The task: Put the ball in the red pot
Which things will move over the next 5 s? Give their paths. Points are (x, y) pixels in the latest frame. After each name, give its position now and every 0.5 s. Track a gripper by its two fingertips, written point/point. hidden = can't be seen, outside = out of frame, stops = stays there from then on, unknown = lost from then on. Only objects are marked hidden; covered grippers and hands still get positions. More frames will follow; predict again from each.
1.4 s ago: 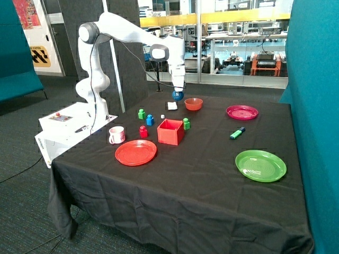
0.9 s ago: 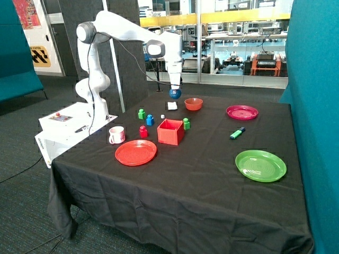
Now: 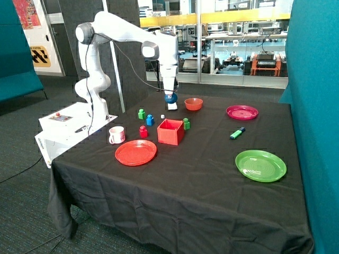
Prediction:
blue ball: (171, 98) (169, 103) (169, 108) (169, 112) (169, 116) (170, 120) (170, 122) (170, 123) (170, 126) (171, 133) (172, 134)
gripper: (170, 98)/(170, 96) (168, 102)/(168, 101) (167, 108)/(168, 107) (167, 112)/(168, 110) (168, 115)/(168, 114) (169, 120)/(169, 118) (169, 122)/(169, 121) (168, 123)/(169, 121) (168, 125)/(169, 119) (167, 124)/(169, 118) (166, 119)/(168, 113)

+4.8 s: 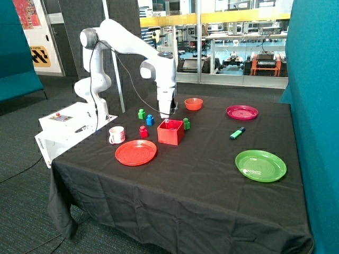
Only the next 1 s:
gripper: (167, 121)/(169, 115) (164, 116)/(166, 111) (162, 115)/(164, 110)

